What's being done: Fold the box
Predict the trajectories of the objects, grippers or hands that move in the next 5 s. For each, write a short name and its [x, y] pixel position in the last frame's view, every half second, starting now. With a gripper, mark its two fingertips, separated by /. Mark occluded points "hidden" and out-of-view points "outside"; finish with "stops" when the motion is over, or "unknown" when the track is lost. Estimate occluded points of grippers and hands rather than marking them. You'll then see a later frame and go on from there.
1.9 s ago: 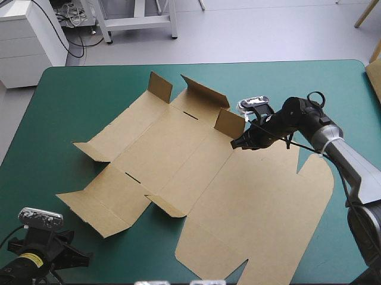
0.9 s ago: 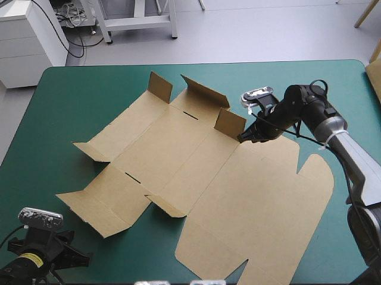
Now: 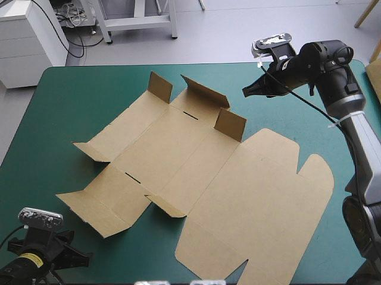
brown cardboard box: [207, 177] [207, 177] [207, 177] [207, 177] [207, 177] [207, 176] [207, 174] [194, 174] [184, 184] [182, 191] [184, 191]
right gripper: [263, 90]/[266, 93] [252, 80]/[259, 98] [244, 91]/[250, 108] [237, 102]/[240, 118] [230, 114]/[231, 128] [229, 120]/[227, 130] [230, 124]/[228, 129] [210, 123]/[208, 127] [188, 128]/[187, 132] [180, 133]/[180, 136] [182, 132]/[182, 136]

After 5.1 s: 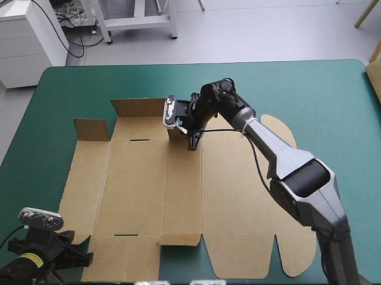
left gripper: [65, 235]/[69, 236] [65, 235]/[69, 236] [65, 235]/[69, 236] [66, 235]/[69, 236] [66, 233]/[70, 234] [70, 211]/[73, 212] [65, 175]/[68, 176] [41, 142]/[42, 145] [20, 149]/[22, 152] [23, 152]/[25, 163] [46, 179]/[43, 190]
right gripper: [185, 130]/[185, 134] [214, 105]/[214, 118] [283, 85]/[288, 96] [358, 139]/[372, 141] [351, 194]/[366, 196] [348, 192]/[363, 194] [346, 191]/[362, 193] [346, 191]/[361, 193] [344, 191]/[360, 192] [342, 192]/[358, 194] [339, 194]/[354, 195]

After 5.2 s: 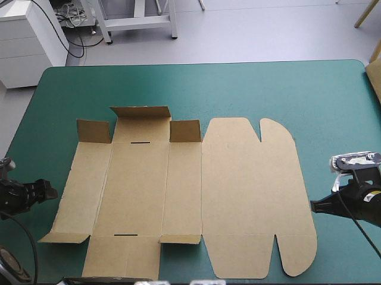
brown cardboard box: [186, 192] [186, 192] [186, 192] [186, 192] [186, 192] [187, 192] [187, 192] [184, 187] [199, 180] [213, 180] [215, 191]
left gripper: [56, 192]/[51, 202] [71, 195]/[63, 205] [81, 191]/[72, 202] [89, 189]/[79, 200] [95, 190]/[85, 200] [92, 197]/[89, 201] [92, 197]/[89, 200] [97, 170]/[95, 174] [138, 127]/[136, 126] [179, 116]/[178, 114] [198, 123]/[198, 120]

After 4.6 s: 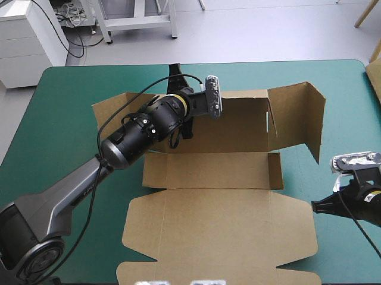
brown cardboard box: [217, 181] [215, 193] [215, 194] [215, 194] [215, 194] [215, 194] [215, 194] [215, 194] [215, 194] [211, 195] [210, 195]
left gripper: [188, 116]/[188, 113] [199, 125]/[199, 122] [200, 128]/[200, 126] stops
right gripper: [338, 195]/[353, 195] [338, 196]/[353, 196] [337, 195]/[352, 196] [332, 194]/[344, 199] [318, 187]/[323, 203] [315, 157]/[317, 179] [313, 106]/[316, 128] [302, 87]/[303, 108] [291, 97]/[291, 117] [294, 109]/[295, 130] [290, 123]/[292, 142]

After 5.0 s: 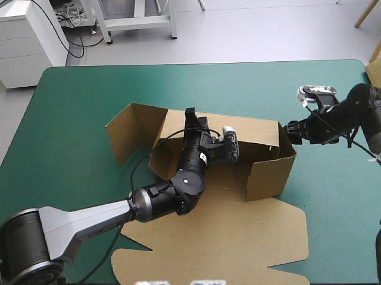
brown cardboard box: [210, 195] [209, 195] [208, 195] [208, 195] [207, 195] [207, 195] [207, 195] [215, 195] [220, 194] [223, 190] [230, 186]
left gripper: [197, 128]/[197, 126] [198, 128]/[198, 126] [199, 128]/[199, 126] [200, 128]/[200, 126] [198, 128]/[198, 125] [197, 127]/[197, 125] [195, 126]/[195, 124] [203, 135]/[206, 116] [207, 147]/[214, 117] [184, 146]/[184, 120] [126, 120]/[109, 101]
right gripper: [290, 124]/[292, 143] [281, 138]/[285, 152] [271, 151]/[277, 161] [262, 165]/[269, 170] [260, 160]/[268, 164] [257, 155]/[267, 157] [255, 150]/[266, 151] [263, 150]/[271, 151] [268, 148]/[274, 149] [266, 136]/[272, 137] [262, 120]/[268, 120]

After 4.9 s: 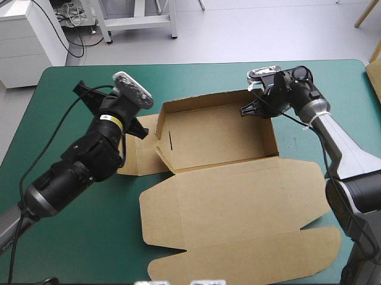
brown cardboard box: [230, 186] [227, 186] [225, 186] [225, 186] [227, 183] [236, 165] [247, 136] [233, 144] [222, 146] [214, 150] [210, 163]
left gripper: [136, 118]/[116, 97] [93, 127]/[84, 115] [68, 132]/[65, 126] [67, 131]/[64, 128] [67, 131]/[64, 129] [76, 132]/[74, 128] [104, 125]/[103, 122] [122, 113]/[122, 110] [130, 108]/[129, 105] stops
right gripper: [261, 122]/[267, 122] [263, 112]/[270, 112] [265, 114]/[274, 113] [266, 126]/[273, 125] [265, 127]/[270, 127] [280, 107]/[284, 107] [314, 87]/[318, 87] [311, 92]/[316, 92] [295, 96]/[299, 96] [273, 97]/[276, 97] [254, 102]/[257, 102]

